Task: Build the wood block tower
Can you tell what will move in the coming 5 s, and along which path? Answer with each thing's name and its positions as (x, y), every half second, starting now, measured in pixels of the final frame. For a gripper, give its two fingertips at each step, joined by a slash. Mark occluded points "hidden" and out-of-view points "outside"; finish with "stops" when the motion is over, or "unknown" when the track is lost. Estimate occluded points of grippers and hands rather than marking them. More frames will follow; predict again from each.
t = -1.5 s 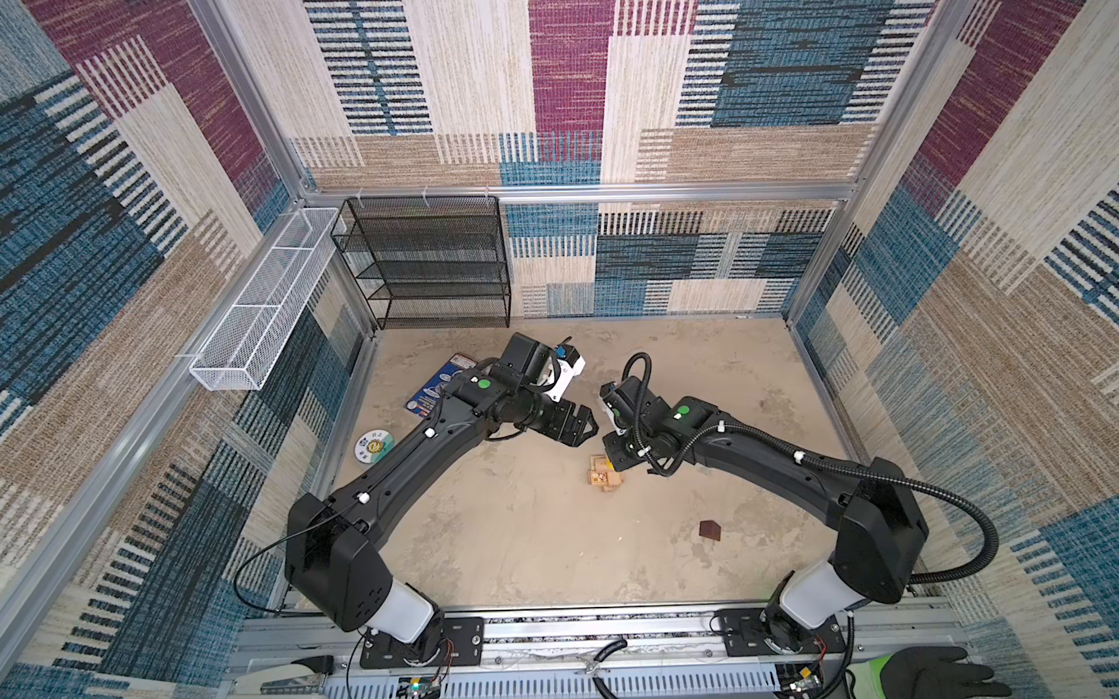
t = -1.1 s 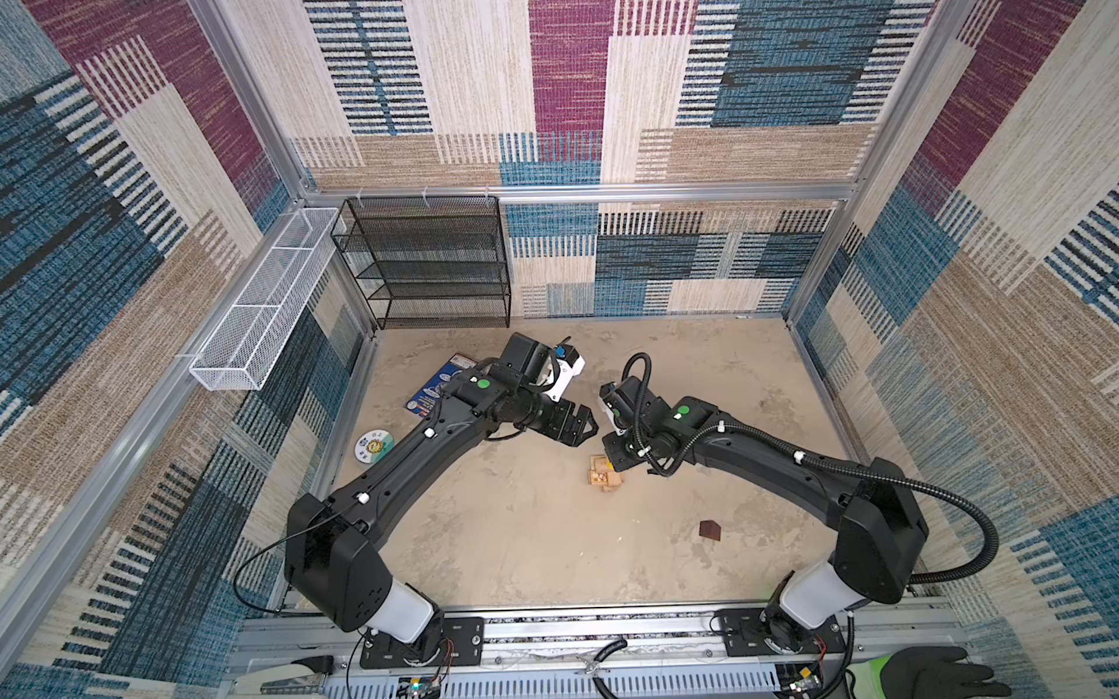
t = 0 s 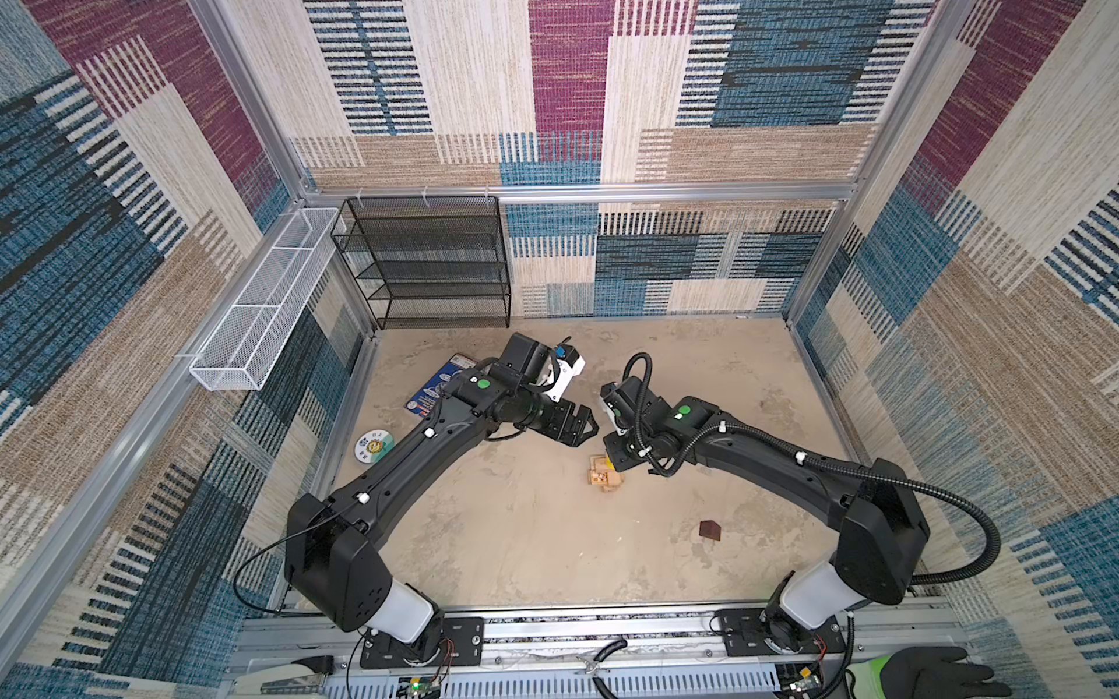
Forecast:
robot's left gripper: (560, 416)/(596, 430) (561, 417)/(596, 430) (560, 416)/(596, 430) (560, 416)/(596, 430) (559, 416)/(595, 430) (557, 412)/(592, 427) (567, 411)/(600, 432) (607, 440)/(632, 479) stops
robot's right gripper: (609, 454)/(622, 449) (609, 454)/(622, 449) (608, 455)/(621, 449) (605, 455)/(624, 447) (601, 453)/(624, 443) (607, 443)/(635, 433) (664, 446)/(705, 452) (689, 490)/(722, 512) (688, 516)/(719, 541) (687, 506)/(718, 529) (685, 499)/(716, 519)

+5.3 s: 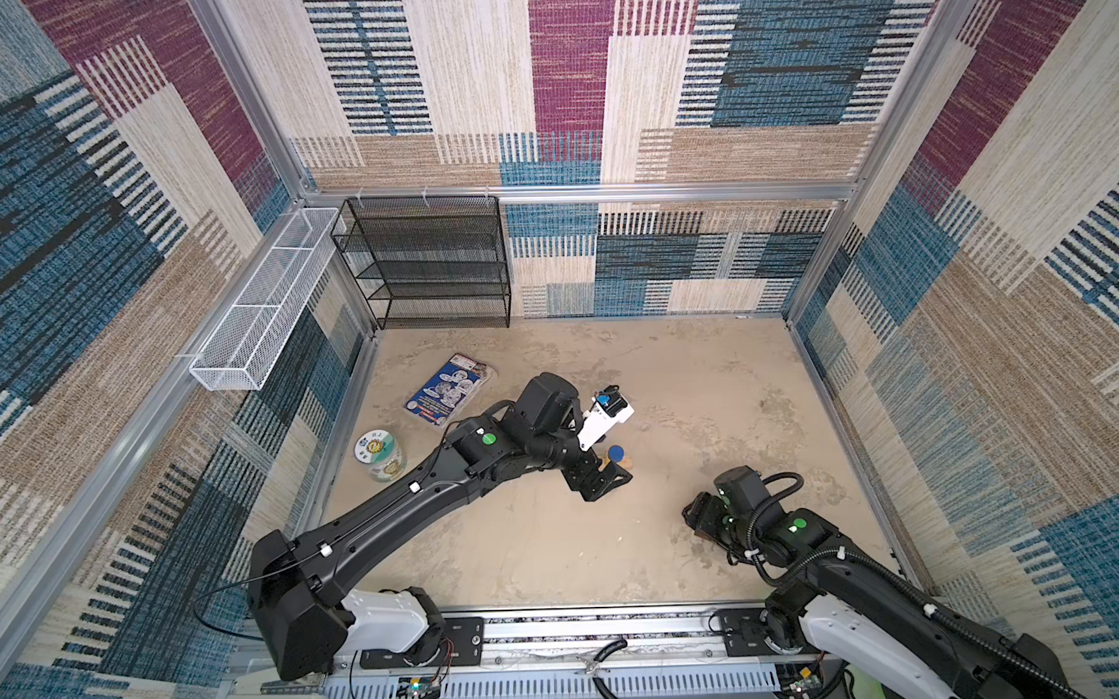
robot's right gripper: (683, 513)/(713, 534) (678, 522)/(706, 543) (662, 504)/(690, 522) (649, 487)/(678, 502) (664, 481)/(687, 486) (661, 490)/(682, 492) (656, 494)/(676, 497) (653, 488)/(674, 488) (649, 502)/(669, 503) (652, 498)/(671, 500) (660, 497)/(677, 498)

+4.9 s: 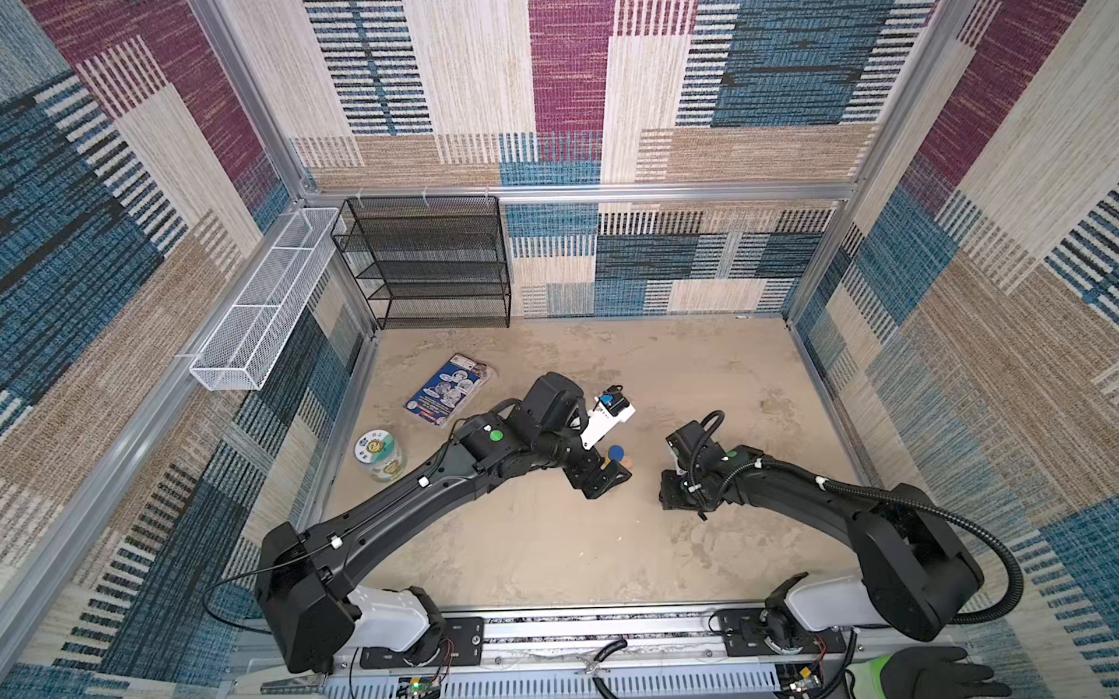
robot's left gripper: (602, 438)/(628, 476) (602, 438)/(629, 476) (601, 439)/(628, 477) (602, 439)/(628, 477) (592, 433)/(623, 467) (576, 466)/(612, 483) (566, 468)/(602, 485) stops
robot's right gripper: (659, 498)/(676, 500) (664, 498)/(682, 498) (670, 497)/(682, 497) (671, 494)/(683, 494) (665, 457)/(678, 458) (627, 435)/(640, 434) (615, 447)/(629, 445) stops

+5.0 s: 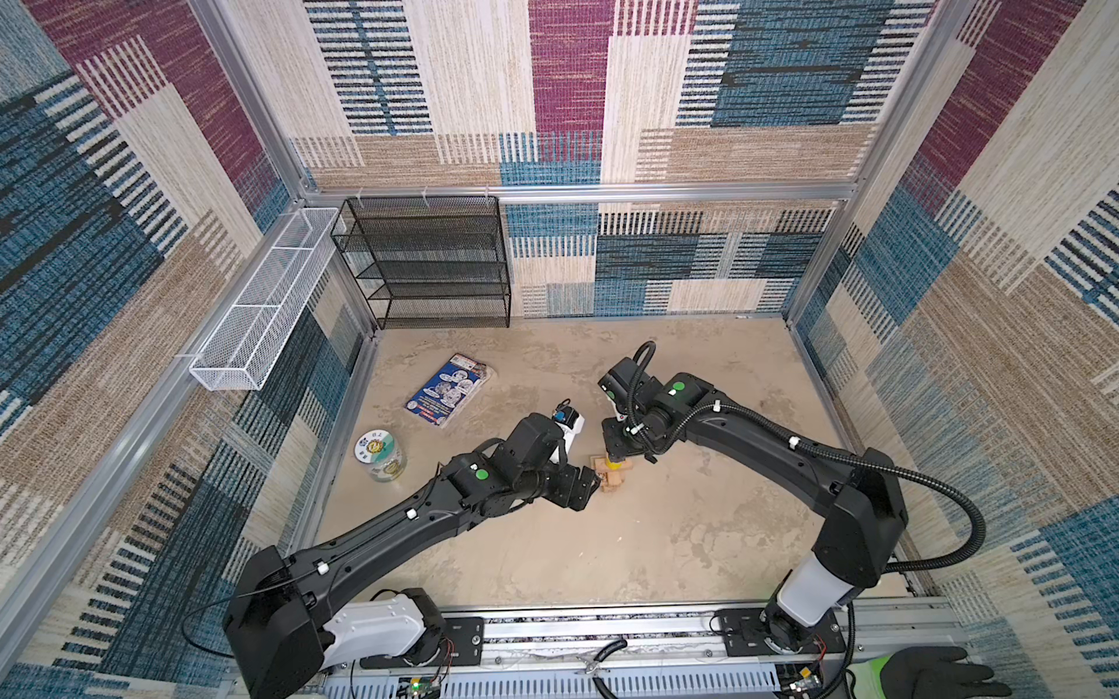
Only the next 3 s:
robot's left gripper: (561, 466)/(599, 483) (561, 466)/(598, 483) (558, 460)/(595, 477) (507, 403)/(551, 413) (424, 415)/(468, 410) (420, 429)/(462, 426) (417, 421)/(461, 417)
robot's right gripper: (607, 448)/(625, 445) (606, 449)/(627, 445) (602, 437)/(629, 433) (632, 368)/(666, 369) (746, 395)/(792, 408) (722, 414)/(768, 416) (724, 406)/(770, 408)

